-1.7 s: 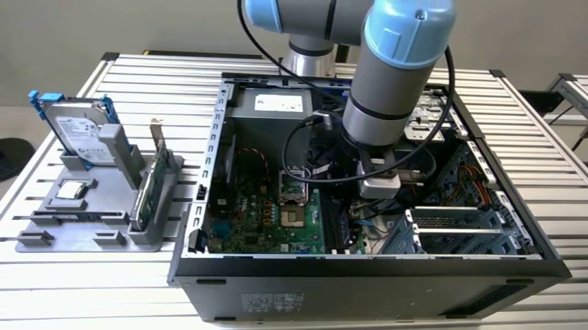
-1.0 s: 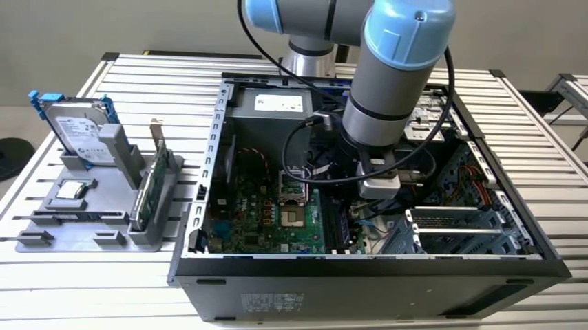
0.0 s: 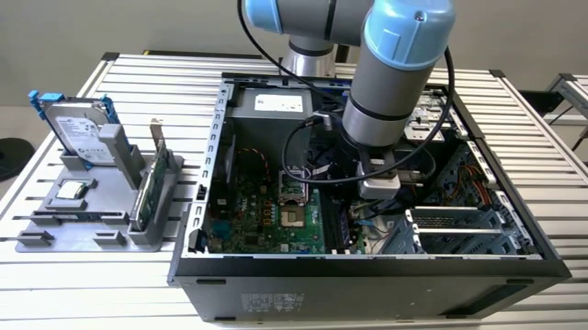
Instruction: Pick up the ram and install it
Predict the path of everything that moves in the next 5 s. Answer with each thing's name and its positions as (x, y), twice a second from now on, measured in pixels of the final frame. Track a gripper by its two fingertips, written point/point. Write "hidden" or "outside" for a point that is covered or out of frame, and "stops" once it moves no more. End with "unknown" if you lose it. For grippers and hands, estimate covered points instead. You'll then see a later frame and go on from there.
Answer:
gripper: (343, 209)/(343, 209) (344, 209)/(344, 209) (344, 210)/(344, 210) (344, 210)/(344, 210) (344, 210)/(344, 210) (320, 205)/(370, 206) (321, 204)/(371, 205) (322, 196)/(374, 198) (347, 201)/(347, 201) stops

